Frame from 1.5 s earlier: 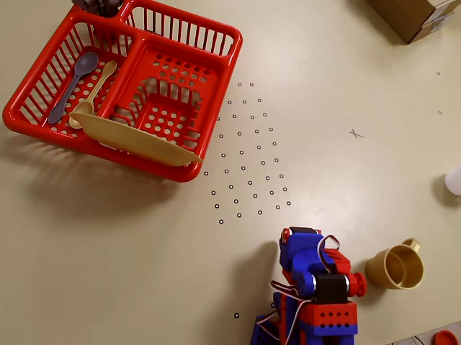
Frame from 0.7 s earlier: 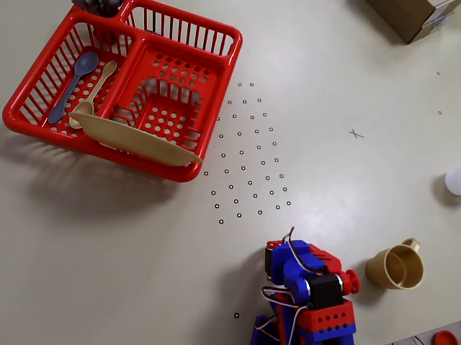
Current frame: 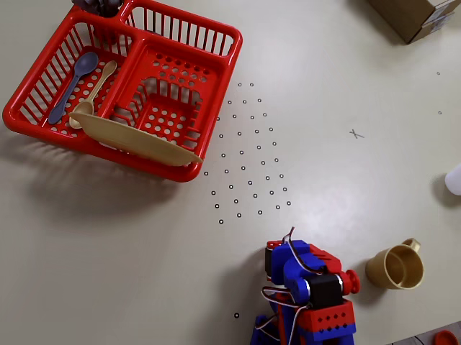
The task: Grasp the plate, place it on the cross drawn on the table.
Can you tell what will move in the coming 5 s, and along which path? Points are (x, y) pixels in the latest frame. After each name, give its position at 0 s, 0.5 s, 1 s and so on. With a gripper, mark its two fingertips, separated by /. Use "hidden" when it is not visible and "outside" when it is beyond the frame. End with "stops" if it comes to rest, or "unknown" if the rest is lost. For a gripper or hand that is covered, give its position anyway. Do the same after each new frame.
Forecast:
beige plate: (135, 140) (135, 140) (135, 140) (135, 140) (135, 140) (135, 140) (134, 138) (142, 125) (146, 116) (158, 101) (214, 83)
red and blue gripper: (278, 253)/(284, 251) (257, 230)/(278, 237) (236, 207)/(273, 224) (210, 188)/(257, 196) (192, 179)/(236, 150) (151, 172)/(189, 138) (140, 157)/(168, 131) (150, 144)/(163, 129) (154, 135)/(162, 126) (156, 117)/(164, 108) (201, 100)/(207, 88)

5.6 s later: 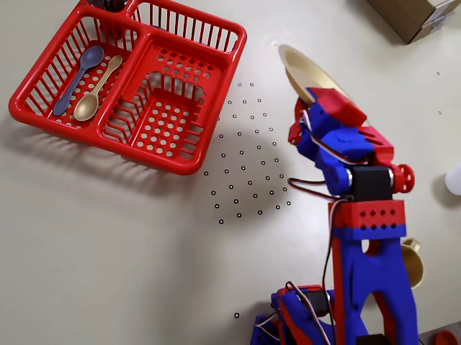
beige plate: (324, 92) (351, 135) (356, 127) (356, 125) (358, 124) (366, 124) stops
red and blue gripper: (300, 98)/(308, 88) (328, 129)/(336, 121) (334, 122)/(342, 115) (331, 128)/(339, 120) (328, 135)/(337, 127) (315, 149)/(329, 140) (271, 159)/(283, 157) (240, 153)/(251, 160) (244, 195)/(253, 201) (253, 222)/(260, 225) (258, 238)/(265, 240)

